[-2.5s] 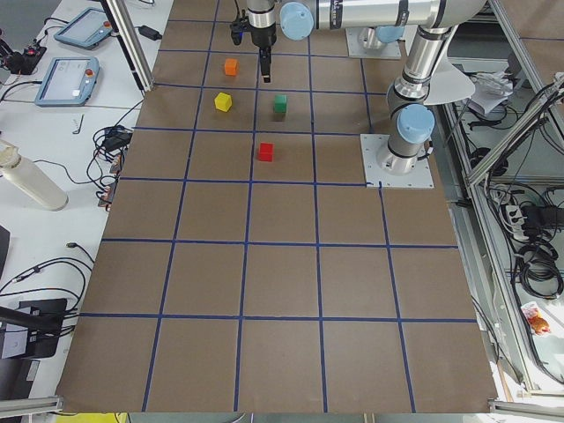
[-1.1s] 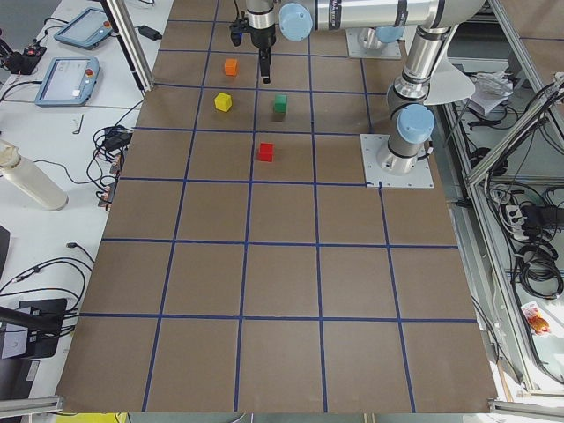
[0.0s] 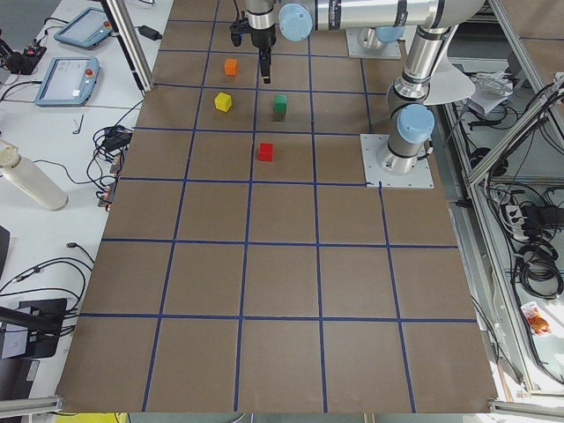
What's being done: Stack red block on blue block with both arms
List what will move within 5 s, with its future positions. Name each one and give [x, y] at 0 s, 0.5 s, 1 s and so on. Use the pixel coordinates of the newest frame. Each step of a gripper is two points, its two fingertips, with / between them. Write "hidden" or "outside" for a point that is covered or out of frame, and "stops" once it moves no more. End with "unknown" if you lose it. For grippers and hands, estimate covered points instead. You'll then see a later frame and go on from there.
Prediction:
robot's left gripper: [267, 83]/[268, 66] [268, 84]/[269, 67] [269, 84]/[269, 68] [269, 84]/[269, 68] [270, 85]/[270, 68] [259, 101]/[260, 84] [255, 131]/[256, 112] [260, 145]/[265, 128] [262, 154]/[267, 136] [264, 161]/[269, 145] [263, 160]/[266, 151]

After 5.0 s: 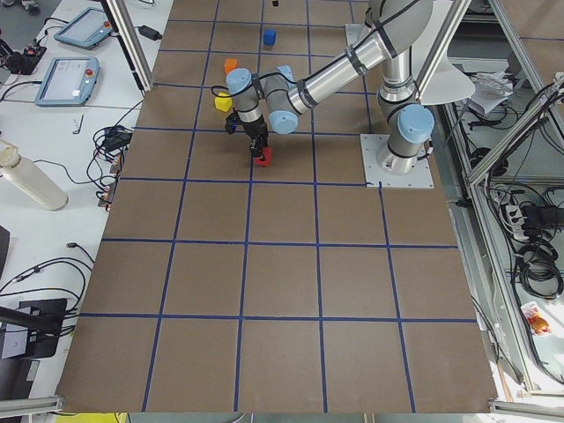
red block: [263, 157] [259, 131] [256, 105] [255, 84] [260, 79] [263, 77] [263, 80] stops
robot's left gripper: [264, 161]/[267, 152] [250, 142]/[254, 133] [248, 107]/[251, 97] [257, 88]/[259, 78] [263, 81]/[264, 72] [263, 82]/[264, 73] [266, 85]/[266, 76] [266, 85]/[267, 73] [259, 81]/[260, 66] [245, 77]/[245, 62] [242, 82]/[245, 66]

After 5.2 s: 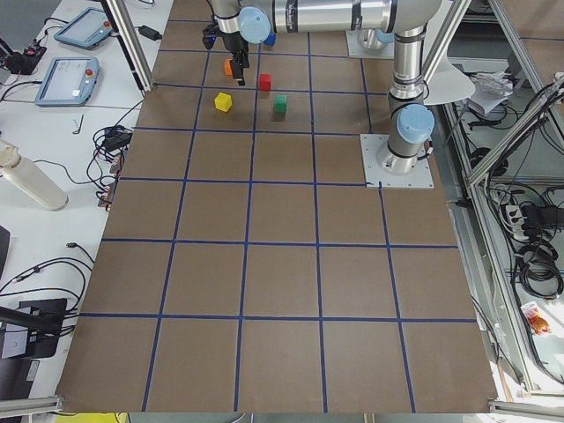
robot's left gripper: [243, 85]/[247, 69] [248, 91]/[251, 73] [250, 96]/[253, 78] stops
robot's right gripper: [268, 9]/outside [263, 21]/[268, 8] [258, 43]/[264, 31] [259, 63]/[264, 51] [260, 76]/[265, 64] [262, 85]/[266, 72] [267, 86]/[270, 74] [268, 85]/[270, 78] [263, 76]/[265, 68] [253, 47]/[255, 39] [250, 23]/[252, 16]

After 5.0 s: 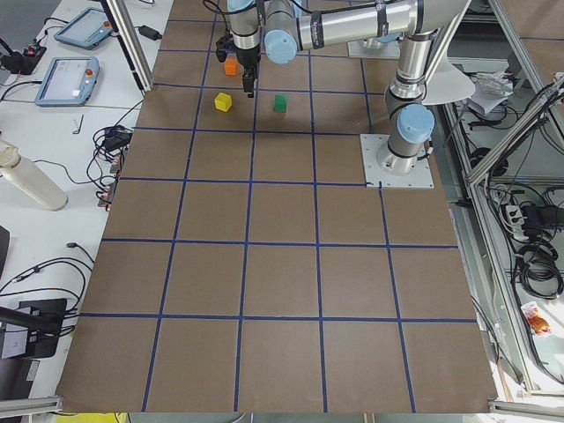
robot's right gripper: [250, 25]/[252, 18] [255, 16]/[256, 9] [263, 19]/[264, 12] [265, 27]/[267, 20] [269, 28]/[271, 21] stops

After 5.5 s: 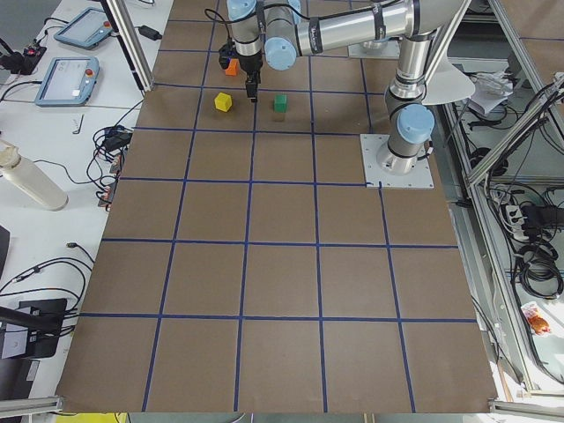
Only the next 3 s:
robot's left gripper: [255, 102]/[258, 84] [255, 101]/[258, 83] [258, 98]/[261, 81] [263, 85]/[265, 68] [256, 82]/[258, 65] stops
robot's right gripper: [270, 30]/[274, 18] [267, 23]/[271, 11] [262, 4]/outside [262, 3]/outside [266, 2]/outside outside outside

